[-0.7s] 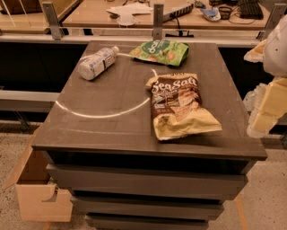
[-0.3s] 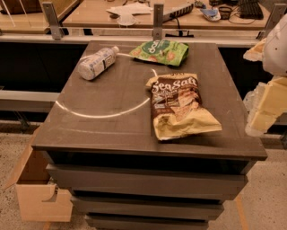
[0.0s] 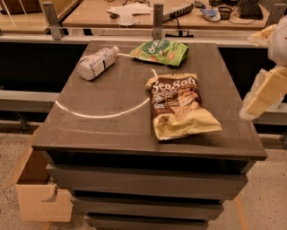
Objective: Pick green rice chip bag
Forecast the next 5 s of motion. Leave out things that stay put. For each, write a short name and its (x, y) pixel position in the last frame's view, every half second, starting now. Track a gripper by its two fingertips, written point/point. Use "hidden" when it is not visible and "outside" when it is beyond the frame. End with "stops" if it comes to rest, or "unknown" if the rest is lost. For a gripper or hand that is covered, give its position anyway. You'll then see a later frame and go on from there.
green rice chip bag: (161, 53) (161, 53) (161, 53) (161, 53) (161, 53) (161, 53) (161, 53) (161, 53) (161, 53) (159, 52) (152, 52)
robot gripper: (244, 115)/(249, 39) (231, 93)/(249, 26) (223, 87)/(246, 29) (217, 88)/(242, 36) (209, 81)/(237, 36) (197, 72)/(229, 35) (185, 65)/(217, 37) (177, 64)/(205, 40) (170, 62)/(195, 43) (164, 61)/(187, 45) (162, 61)/(180, 49)

